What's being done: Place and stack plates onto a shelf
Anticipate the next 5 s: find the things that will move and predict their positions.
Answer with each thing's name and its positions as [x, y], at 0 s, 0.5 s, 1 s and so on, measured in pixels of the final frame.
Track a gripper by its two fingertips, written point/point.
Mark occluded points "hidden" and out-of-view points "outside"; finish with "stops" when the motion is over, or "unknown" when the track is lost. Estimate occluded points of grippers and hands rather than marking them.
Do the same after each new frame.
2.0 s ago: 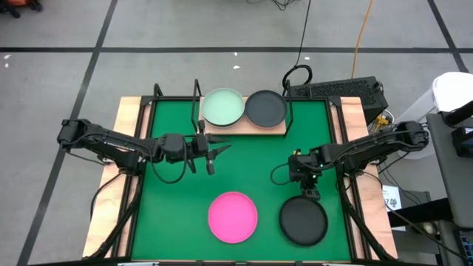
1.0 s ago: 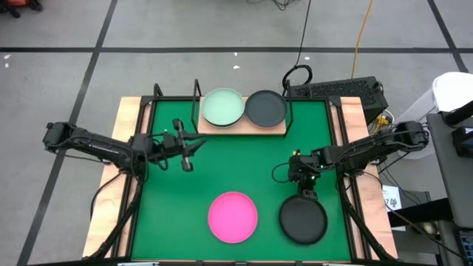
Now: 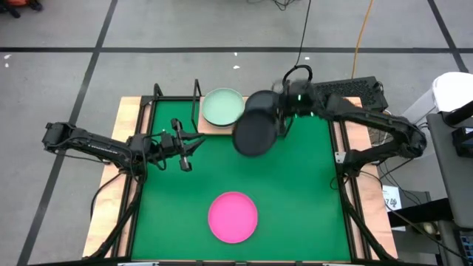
black plate: [255, 133] [260, 106] [267, 100] [267, 106] stops
robot's left gripper: [204, 135]/[206, 139] [204, 134]/[206, 139] [205, 134]/[206, 138] [205, 133]/[206, 138] [205, 134]/[206, 138] [212, 147]/[213, 152] [223, 180]/[222, 184] [227, 204]/[225, 208] [224, 214]/[222, 218] [220, 224]/[217, 228] [214, 232]/[211, 235]
robot's right gripper: [265, 112]/[265, 112] [266, 87]/[266, 87] [274, 81]/[274, 81] [273, 84]/[274, 80] [267, 90]/[268, 85] [270, 124]/[271, 119] [274, 146]/[274, 141] stops

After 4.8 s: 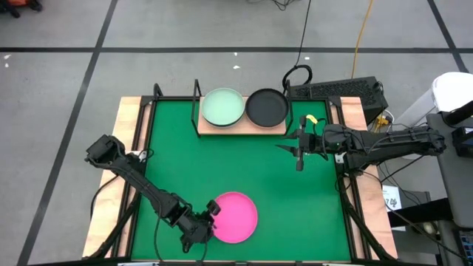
pink plate: [233, 217] [233, 217] [238, 189] [245, 145] [256, 104] [265, 102] [268, 105] stops
robot's left gripper: [216, 229]/[213, 233] [213, 230]/[210, 232] [218, 220]/[218, 221] [231, 158]/[231, 158] [244, 120]/[243, 121] [251, 118]/[251, 119] [257, 115]/[256, 117] [259, 115]/[256, 120] [260, 112]/[256, 120] [233, 116]/[233, 116] [202, 132]/[202, 132]
robot's right gripper: [276, 144]/[277, 138] [276, 143]/[277, 138] [276, 144]/[277, 138] [283, 140]/[283, 134] [286, 137]/[287, 131] [287, 134]/[288, 128] [287, 134]/[288, 128] [287, 134]/[288, 128] [287, 134]/[288, 128] [293, 132]/[294, 127] [305, 137]/[306, 132]

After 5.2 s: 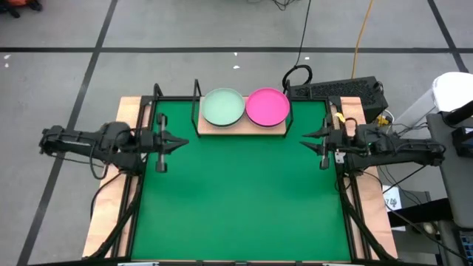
robot's left gripper: [190, 140]/[190, 140] [181, 146]/[181, 146] [169, 140]/[169, 140] [178, 146]/[178, 146] stops
robot's right gripper: [301, 141]/[301, 136] [300, 146]/[300, 141] [308, 145]/[308, 140] [302, 150]/[302, 145] [298, 151]/[299, 147] stops

